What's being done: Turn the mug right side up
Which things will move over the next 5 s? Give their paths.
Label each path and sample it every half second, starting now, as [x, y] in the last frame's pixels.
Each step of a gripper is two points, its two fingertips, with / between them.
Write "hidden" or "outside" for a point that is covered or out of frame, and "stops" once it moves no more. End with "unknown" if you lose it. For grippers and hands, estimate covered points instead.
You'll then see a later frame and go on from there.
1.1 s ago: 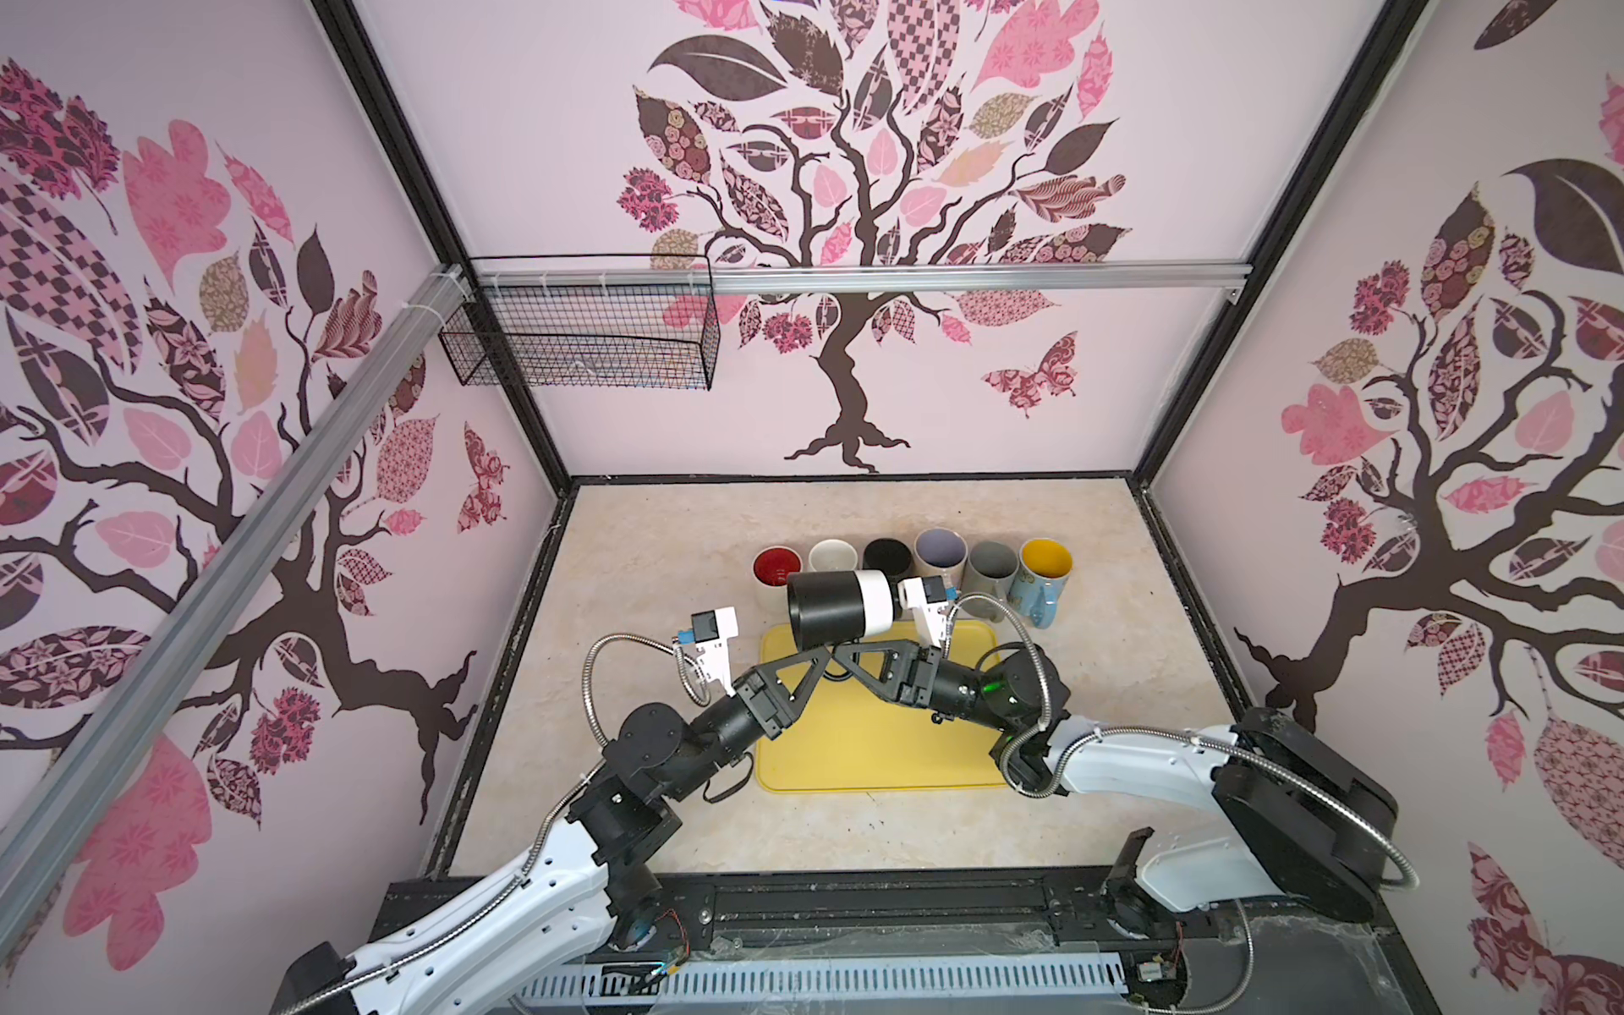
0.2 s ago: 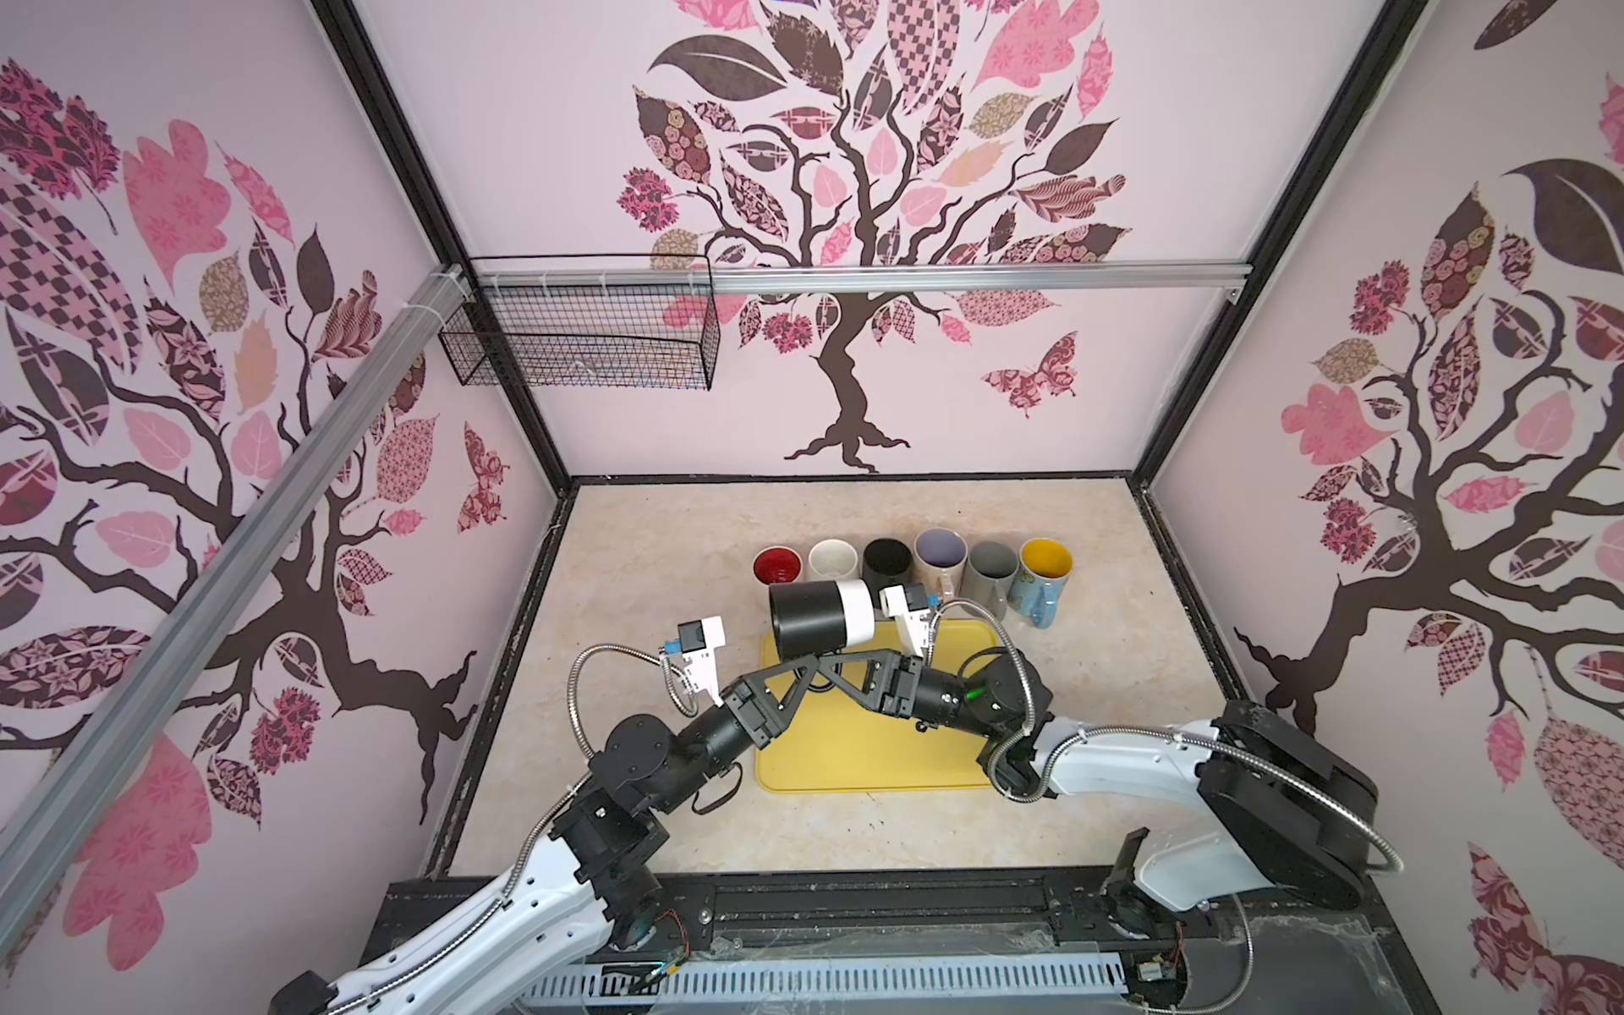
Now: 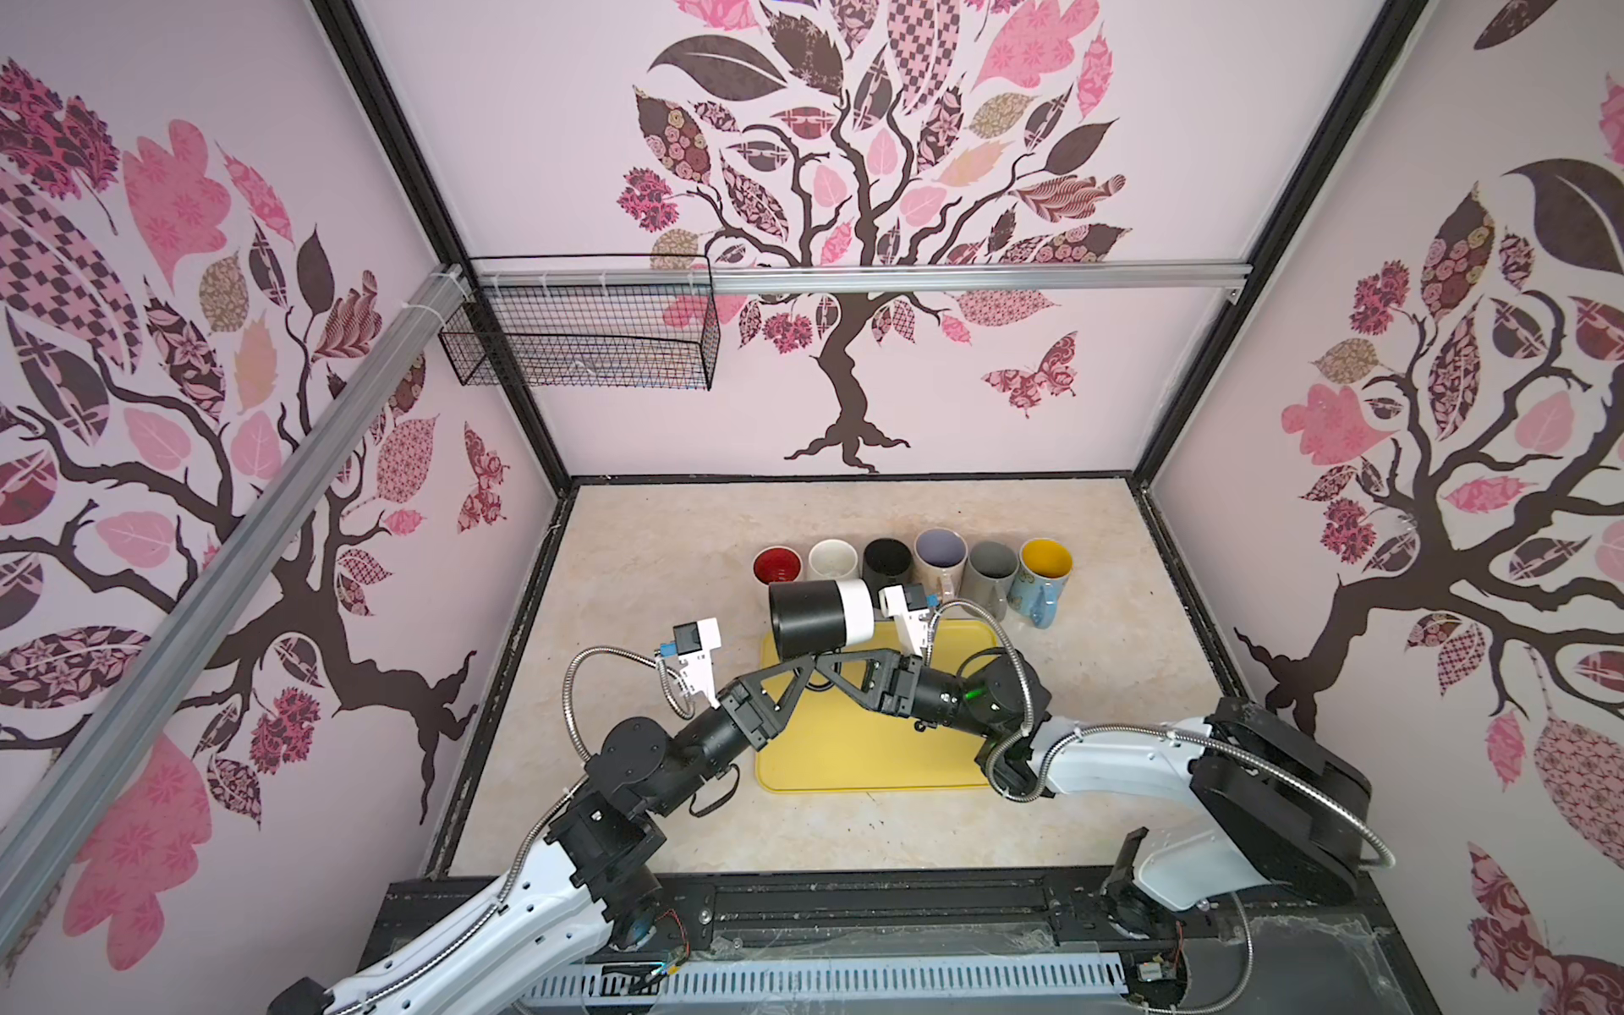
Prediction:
black and white mug: [822, 617] [825, 614] [823, 616] [798, 626] [777, 629] [763, 615] [745, 596] [727, 584] stops
left gripper: [807, 660]/[815, 667] [807, 655]/[815, 662] [803, 657]/[810, 664] [784, 660]/[793, 668] [768, 660]/[779, 666] [758, 644]/[771, 649] [745, 622]/[757, 627] [731, 607]/[744, 610] stops
right gripper: [817, 665]/[822, 655] [815, 662]/[822, 652] [804, 681]/[812, 671] [806, 700]/[811, 690] [833, 701]/[837, 692] [865, 691]/[870, 684] [875, 692]/[881, 684] [886, 691]/[893, 681] stops

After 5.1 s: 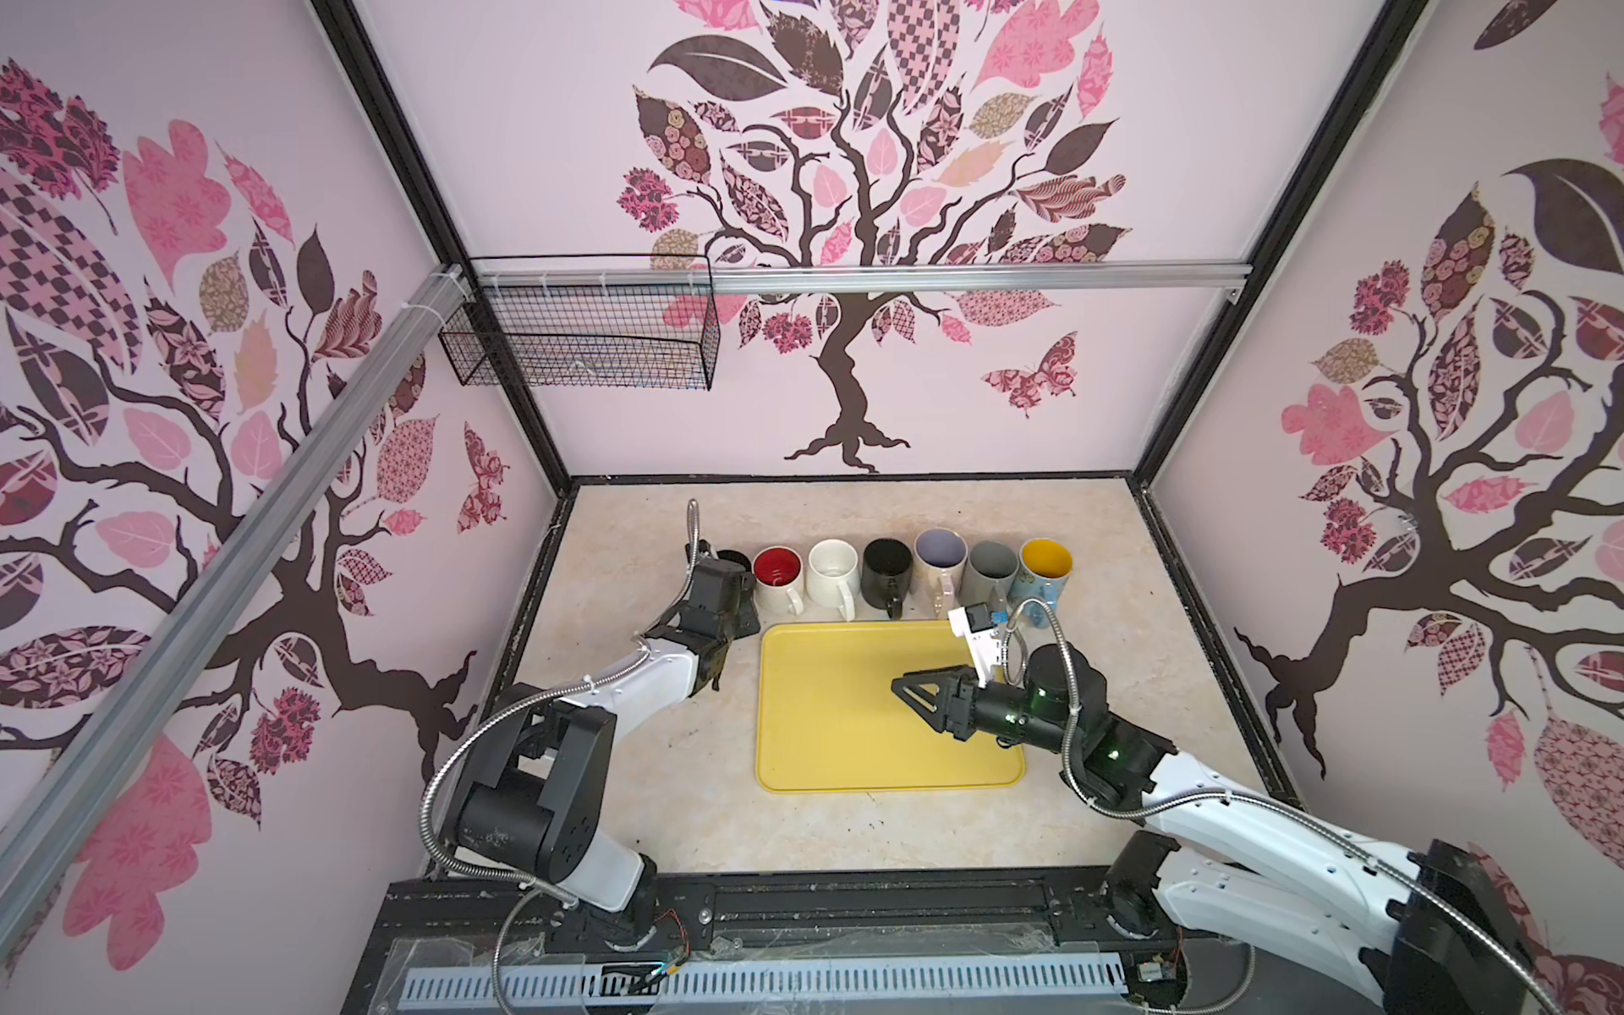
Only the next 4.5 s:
left gripper: [731, 604]/[743, 606] [714, 574]/[748, 575] [670, 593]/[724, 593] [629, 623]/[702, 613] [608, 629]/[684, 617] [604, 615]/[672, 604] stops
right gripper: [891, 688]/[898, 678] [897, 686]/[909, 671] [904, 671]/[939, 654] [906, 657]/[953, 641] [918, 632]/[974, 627] [954, 621]/[1012, 618] [1012, 613]/[1089, 613] [1042, 606]/[1120, 615] stops

